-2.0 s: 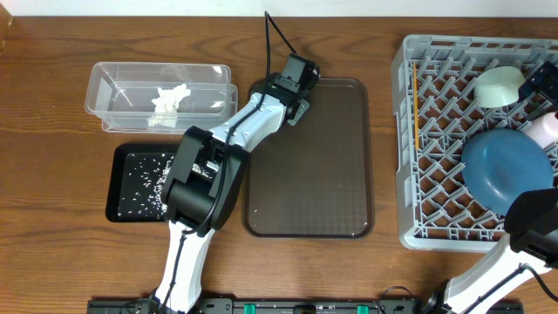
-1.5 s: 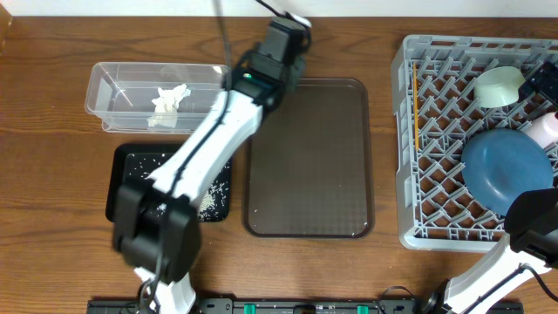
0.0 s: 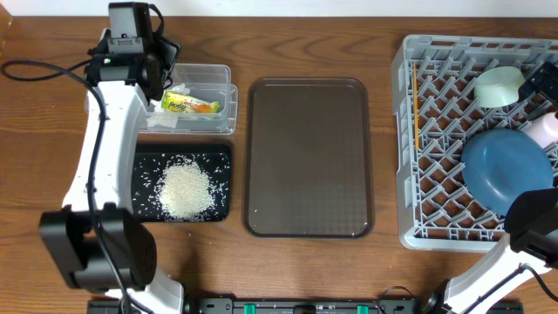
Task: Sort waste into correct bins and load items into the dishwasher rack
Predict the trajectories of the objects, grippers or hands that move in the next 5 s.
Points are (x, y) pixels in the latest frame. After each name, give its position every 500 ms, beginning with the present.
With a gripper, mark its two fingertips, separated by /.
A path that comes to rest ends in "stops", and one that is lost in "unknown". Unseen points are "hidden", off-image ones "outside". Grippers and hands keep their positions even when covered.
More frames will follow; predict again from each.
left gripper: (105, 65)/(167, 70) (93, 145)/(147, 148) (95, 177)/(149, 179) (107, 184)/(163, 188) (128, 167)/(185, 174) (138, 169)/(194, 171) (137, 171)/(191, 167) (133, 174)/(184, 169) stops

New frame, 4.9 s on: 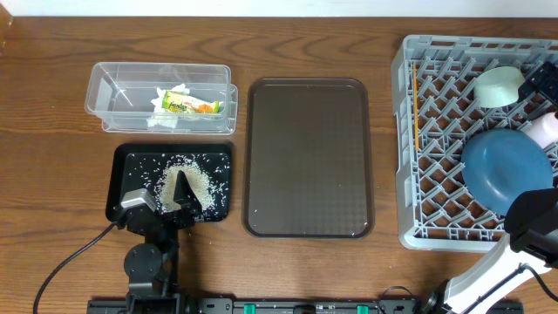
right gripper: (521, 92)/(555, 113) (532, 90)/(556, 110) (511, 115)/(544, 132) (485, 141)/(529, 156) (459, 167)/(513, 180) (429, 169)/(481, 174) (417, 173)/(471, 176) (413, 177)/(468, 178) stops

